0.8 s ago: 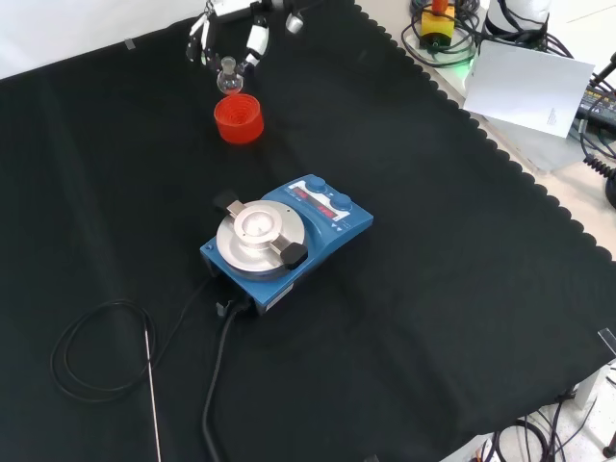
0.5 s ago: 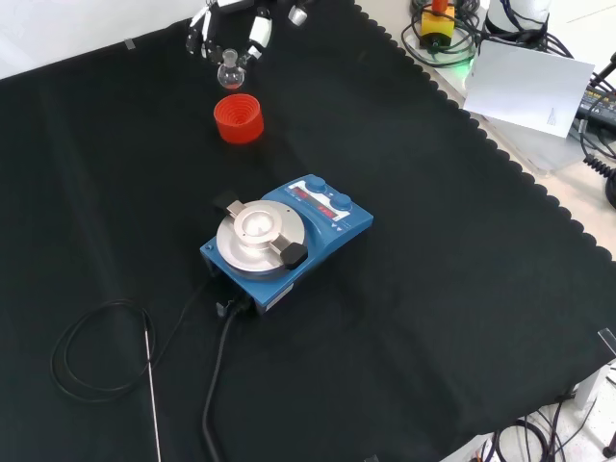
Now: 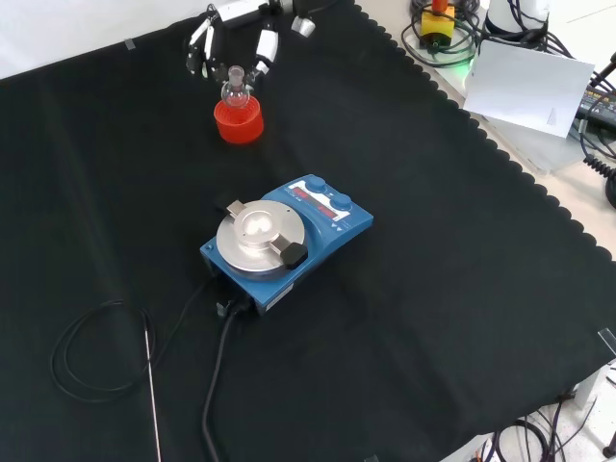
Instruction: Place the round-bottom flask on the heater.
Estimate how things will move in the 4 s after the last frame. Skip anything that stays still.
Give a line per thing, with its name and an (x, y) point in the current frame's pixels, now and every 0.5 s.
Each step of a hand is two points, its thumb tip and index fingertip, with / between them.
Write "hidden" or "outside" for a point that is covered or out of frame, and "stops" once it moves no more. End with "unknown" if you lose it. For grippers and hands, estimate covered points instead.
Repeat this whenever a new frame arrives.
glass round-bottom flask: (235, 90) (231, 119) (231, 159) (239, 185) (253, 200) (256, 211) (255, 217) stops
robot hand: (247, 82)/(224, 78) (244, 113)/(219, 108) (245, 151)/(219, 148) (254, 176)/(226, 174) (269, 192)/(238, 192) (273, 200)/(242, 202) (271, 206)/(240, 209) (272, 198)/(230, 204) (273, 190)/(220, 199)

